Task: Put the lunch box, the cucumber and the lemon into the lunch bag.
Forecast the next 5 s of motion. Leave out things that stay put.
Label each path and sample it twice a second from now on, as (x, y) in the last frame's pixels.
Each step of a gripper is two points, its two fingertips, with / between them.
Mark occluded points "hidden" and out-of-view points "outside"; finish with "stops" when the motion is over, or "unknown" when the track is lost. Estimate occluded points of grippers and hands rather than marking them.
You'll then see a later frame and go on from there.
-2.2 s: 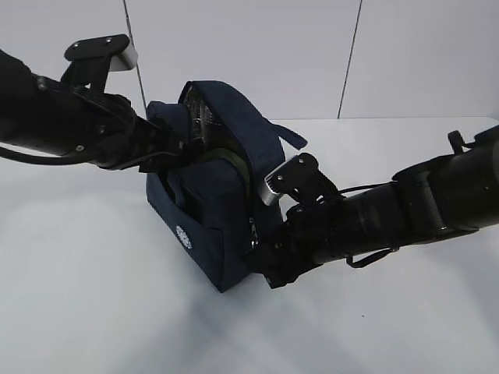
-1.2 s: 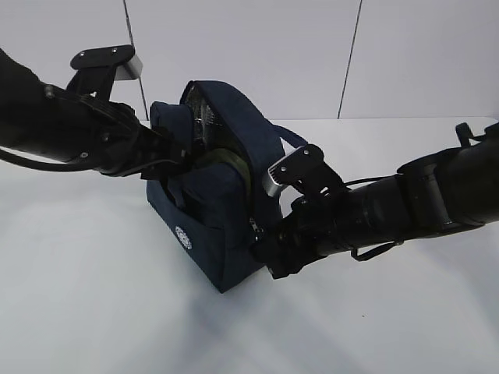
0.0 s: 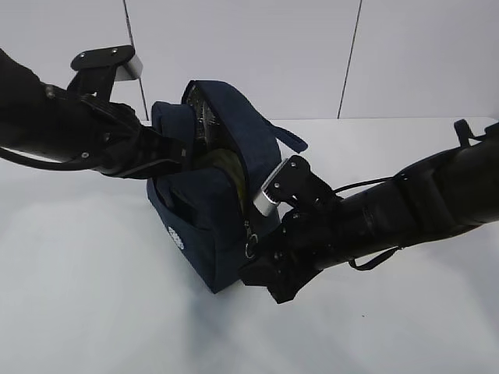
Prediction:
robot's right gripper: (241, 278)/(254, 257) (233, 267)/(247, 249) (247, 263)/(261, 246) (250, 256)/(264, 239) (237, 250)/(251, 232) (227, 257)/(240, 237) (235, 263)/(248, 245) (235, 268)/(251, 255) (234, 269)/(250, 255) (234, 262)/(250, 246) (234, 253)/(249, 237)

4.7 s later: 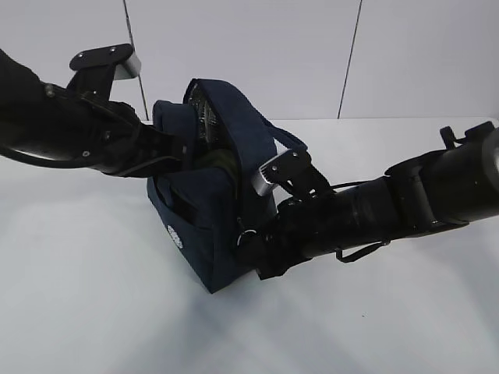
robot's right gripper: (235, 259)/(250, 244) (234, 252)/(249, 236) (235, 250)/(247, 238) (238, 250)/(246, 241) (232, 262)/(238, 253) (230, 269)/(235, 260) (233, 264)/(238, 257) (237, 256)/(244, 250) (240, 256)/(246, 251) (241, 261)/(247, 255) (239, 256)/(246, 250)

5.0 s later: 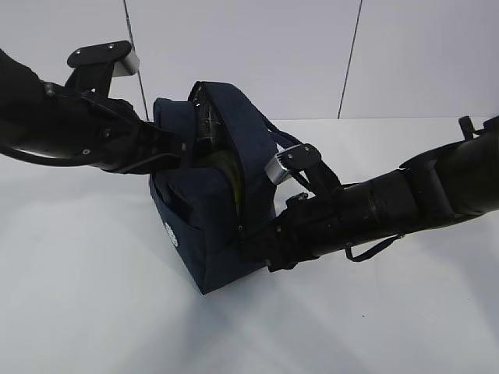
robot's right gripper: (239, 255)/(246, 249) (240, 259)/(246, 253) (236, 260)/(242, 254) (236, 260)/(242, 254) (235, 256)/(236, 255) (233, 255)/(233, 255) (236, 254)/(237, 254) (240, 264)/(240, 263) (248, 262)/(248, 262) (251, 251)/(252, 250) (253, 253)/(254, 253)

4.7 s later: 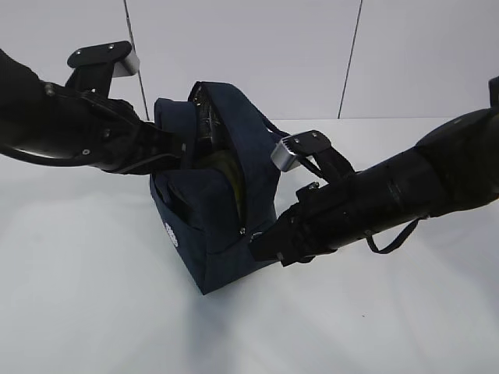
navy lunch bag: (216, 186) (216, 186) (216, 186) (216, 185) (217, 187) (224, 191) (228, 195) (227, 196) (225, 197) stops
robot's left gripper: (179, 158)/(179, 158) (179, 157)/(179, 157) (180, 156)/(180, 156) (180, 156)/(180, 156) (181, 157)/(181, 157) (215, 160)/(215, 160) (219, 158)/(219, 158) (199, 134)/(228, 135) (206, 152)/(240, 149) (168, 202)/(205, 200) (170, 222)/(207, 223)
robot's right gripper: (253, 253)/(253, 253) (251, 247)/(251, 247) (241, 214)/(242, 214) (240, 197)/(240, 197) (239, 181)/(240, 180) (237, 155)/(237, 154) (249, 172)/(249, 171) (256, 179)/(257, 179) (256, 175)/(257, 175) (253, 167)/(253, 167) (246, 172)/(246, 172)

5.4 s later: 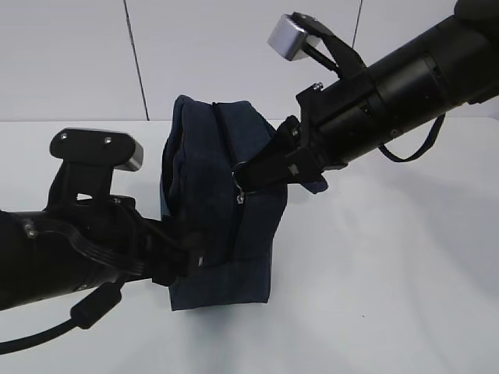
navy lunch bag: (223, 202) (223, 203) (224, 208) (224, 217) (222, 229) (225, 243) (234, 245) (225, 232) (196, 214) (179, 205) (172, 205)
robot's left gripper: (171, 229)/(208, 236) (184, 221)/(197, 225) (199, 234)/(199, 234) (207, 255)/(207, 255) (213, 276)/(213, 276) (219, 300)/(219, 300) (200, 318)/(200, 318) (173, 256)/(173, 256) (106, 202)/(106, 202) (104, 184)/(105, 184) (98, 180)/(101, 181)
robot's right gripper: (240, 181)/(241, 181) (238, 188)/(239, 188) (236, 179)/(236, 179) (233, 149)/(233, 149) (219, 126)/(219, 126) (204, 109)/(205, 108) (221, 118)/(221, 117) (279, 130)/(279, 130) (280, 125)/(280, 124) (245, 140)/(245, 140) (229, 151)/(229, 151)

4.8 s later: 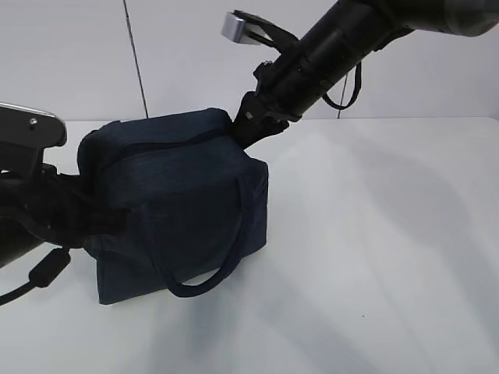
navy lunch bag: (175, 204) (170, 206) (162, 208) (150, 210) (141, 209) (137, 204) (136, 204) (135, 205) (134, 205) (132, 203) (129, 201)
robot's left gripper: (101, 183)/(101, 183) (61, 158)/(97, 167) (101, 151)/(141, 184) (144, 194)/(164, 232) (150, 197)/(151, 197) (139, 192)/(140, 192) (136, 190)/(136, 190) (135, 189)/(135, 190) (133, 190)/(134, 190) (132, 187)/(132, 188) (129, 186)/(129, 187)
robot's right gripper: (228, 150)/(228, 150) (229, 154)/(229, 153) (223, 153)/(224, 152) (198, 157)/(198, 157) (207, 162)/(207, 162) (214, 117)/(214, 117) (231, 122)/(231, 122) (238, 128)/(239, 128) (237, 129)/(237, 128) (218, 113)/(218, 112) (223, 116)/(223, 115)

